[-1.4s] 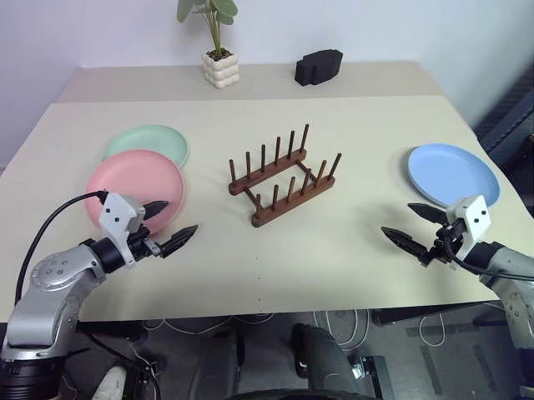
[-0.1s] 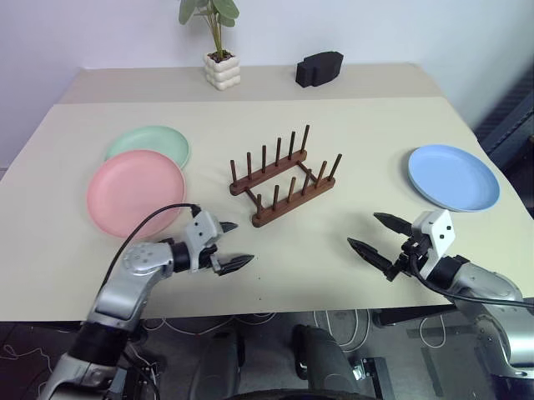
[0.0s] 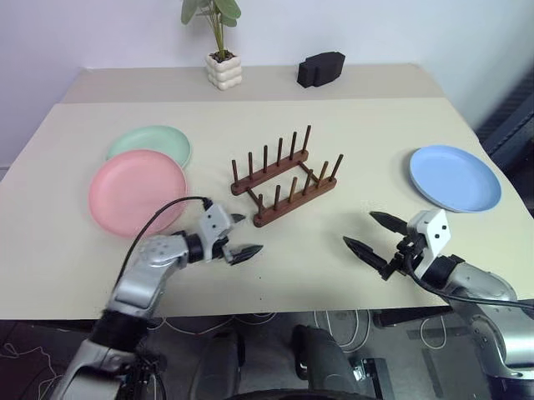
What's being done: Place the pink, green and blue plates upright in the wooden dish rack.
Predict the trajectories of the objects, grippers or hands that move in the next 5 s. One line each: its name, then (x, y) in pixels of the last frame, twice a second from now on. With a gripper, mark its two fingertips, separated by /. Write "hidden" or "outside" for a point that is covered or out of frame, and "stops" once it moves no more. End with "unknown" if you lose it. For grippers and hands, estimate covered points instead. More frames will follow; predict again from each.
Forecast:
wooden dish rack: (284, 178) (304, 185) (325, 191) (341, 196) (328, 193) (324, 195) (323, 195) (323, 195) (322, 192) (318, 180) (316, 174)
left gripper: (246, 217)/(263, 246) (263, 218)/(275, 241) (281, 218)/(288, 236) (294, 218)/(297, 232) (279, 215)/(283, 229) (275, 206)/(279, 237) (271, 217)/(272, 226) (276, 235)/(276, 238) (286, 232)/(287, 235) (281, 215)/(282, 219) (278, 209)/(280, 212)
right gripper: (370, 212)/(343, 237) (373, 220)/(345, 244) (376, 227)/(347, 251) (381, 233)/(351, 256) (384, 237)/(355, 261) (380, 235)/(352, 260) (369, 246)/(362, 254) (360, 238)/(358, 241) (357, 226)/(355, 230) (354, 211)/(351, 214) (354, 205)/(351, 208)

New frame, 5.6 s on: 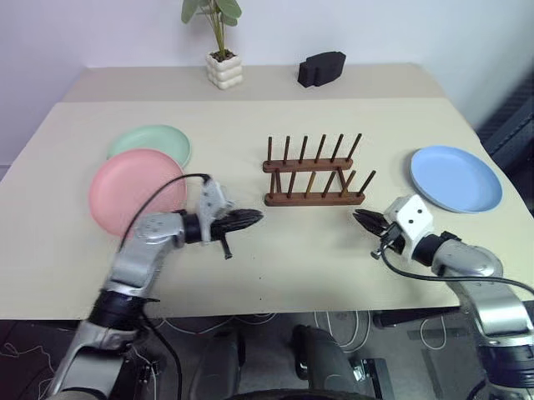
pink plate: (138, 193) (138, 193) (138, 193) (139, 196) (148, 157) (234, 71) (265, 74) (279, 77) (329, 56) (358, 76) (363, 110)
left gripper: (261, 212)/(263, 217) (80, 157)/(119, 161) (88, 218)/(108, 198) (99, 201)/(101, 197) (100, 152)/(102, 148) (171, 49)/(175, 46) (201, 43)/(208, 41) (202, 57)/(221, 60) (184, 110)/(215, 128) (227, 191)/(247, 222) (253, 207)/(269, 240)
right gripper: (355, 210)/(353, 214) (338, 199)/(319, 234) (330, 200)/(311, 237) (331, 202)/(313, 239) (327, 168)/(305, 211) (273, 131)/(261, 177) (264, 134)/(260, 161) (269, 138)/(269, 145) (312, 110)/(305, 116) (364, 117)/(348, 122) (381, 127)/(364, 130)

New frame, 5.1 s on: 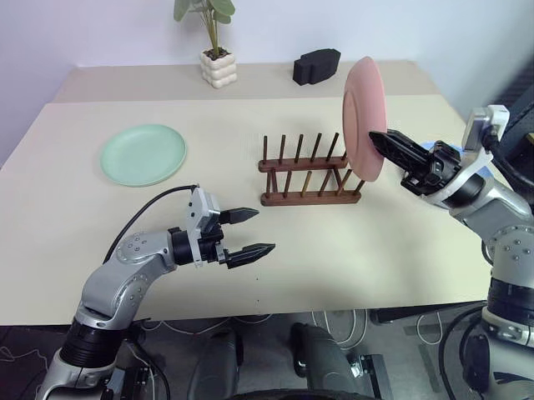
pink plate: (365, 119) (366, 126) (367, 139) (365, 144) stops
green plate: (145, 154) (145, 154) (145, 154) (145, 154) (145, 154) (145, 154) (147, 153) (158, 143) (241, 65) (281, 72) (278, 69)
left gripper: (259, 212)/(275, 245) (257, 214)/(274, 247) (255, 215)/(272, 248) (245, 204)/(264, 234) (189, 175)/(211, 186) (112, 171)/(129, 150) (116, 168)/(130, 160) (118, 146)/(121, 143) (185, 41)/(189, 38) (226, 41)/(230, 38) (171, 30)/(197, 21)
right gripper: (385, 130)/(369, 132) (392, 127)/(373, 129) (398, 124)/(376, 126) (414, 108)/(395, 117) (417, 127)/(387, 157) (318, 147)/(299, 196) (297, 159)/(281, 206) (298, 159)/(281, 205) (292, 120)/(273, 166) (283, 118)/(281, 148) (277, 124)/(279, 137)

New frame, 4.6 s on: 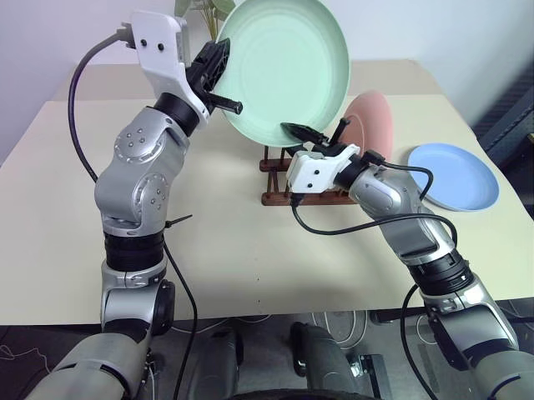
green plate: (280, 71) (278, 69) (293, 47) (317, 42) (323, 85) (333, 100) (332, 117) (328, 133) (325, 144) stops
left gripper: (225, 41)/(229, 38) (163, 28)/(192, 19) (149, 63)/(189, 62) (208, 154)/(235, 179) (245, 198)/(263, 232) (250, 203)/(268, 237) (251, 204)/(269, 238) (252, 204)/(270, 238) (252, 202)/(270, 236) (254, 202)/(272, 236) (259, 201)/(277, 236)
right gripper: (280, 124)/(282, 143) (277, 124)/(278, 136) (298, 96)/(286, 103) (333, 75)/(304, 78) (338, 106)/(316, 105) (344, 110)/(326, 108) (343, 120)/(326, 119) (343, 127)/(321, 125) (348, 120)/(317, 118) (366, 108)/(335, 111) (399, 142)/(376, 141)

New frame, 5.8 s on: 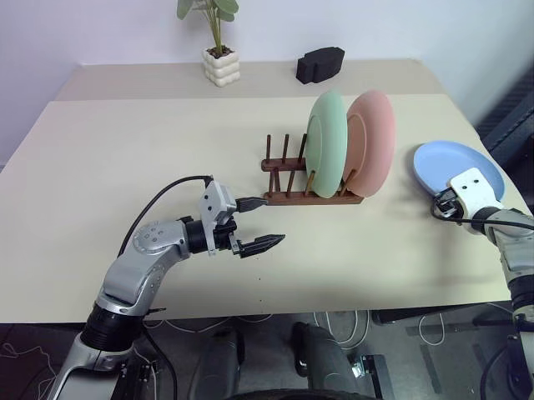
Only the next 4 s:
blue plate: (459, 174) (419, 141) (352, 99) (285, 57) (278, 97) (280, 127) (282, 145) stops
left gripper: (268, 201)/(285, 236) (255, 198)/(274, 230) (240, 192)/(260, 223) (224, 186)/(246, 215) (225, 189)/(246, 218) (225, 190)/(246, 219) (227, 191)/(248, 220) (229, 193)/(249, 221) (230, 195)/(249, 223)
right gripper: (451, 196)/(443, 190) (412, 150)/(403, 147) (356, 104)/(341, 102) (300, 57)/(279, 57) (292, 86)/(274, 84) (293, 99)/(277, 97) (306, 115)/(288, 115) (362, 158)/(340, 169) (418, 201)/(393, 223)

